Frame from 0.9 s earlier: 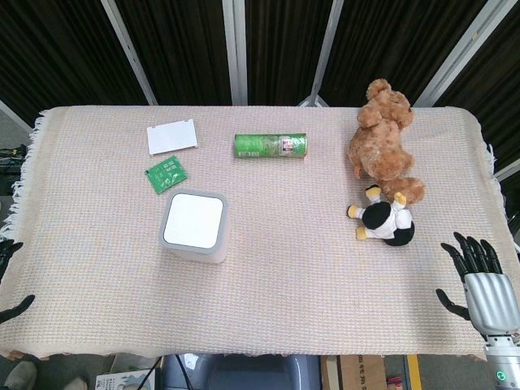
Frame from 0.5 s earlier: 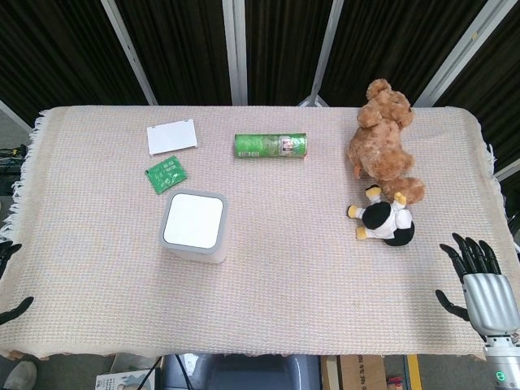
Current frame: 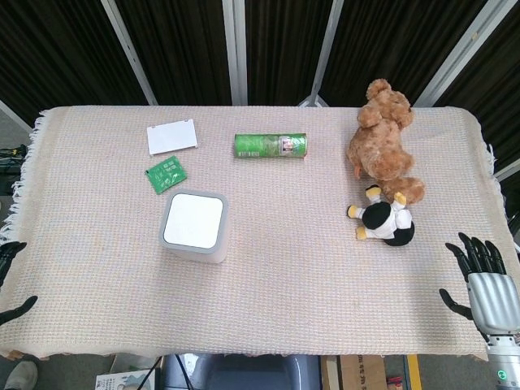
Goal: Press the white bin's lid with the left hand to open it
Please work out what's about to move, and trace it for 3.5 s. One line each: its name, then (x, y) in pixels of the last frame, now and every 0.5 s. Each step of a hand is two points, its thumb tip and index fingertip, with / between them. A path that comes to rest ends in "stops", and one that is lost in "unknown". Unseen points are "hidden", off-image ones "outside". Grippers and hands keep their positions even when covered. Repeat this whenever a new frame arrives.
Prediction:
left robot hand: (36, 297)/(25, 244) (54, 260)/(58, 218) (109, 252)/(128, 219) (136, 253)/(158, 223) (155, 255)/(177, 230) (162, 253)/(182, 232) (161, 255)/(180, 227) (72, 284)/(68, 234)

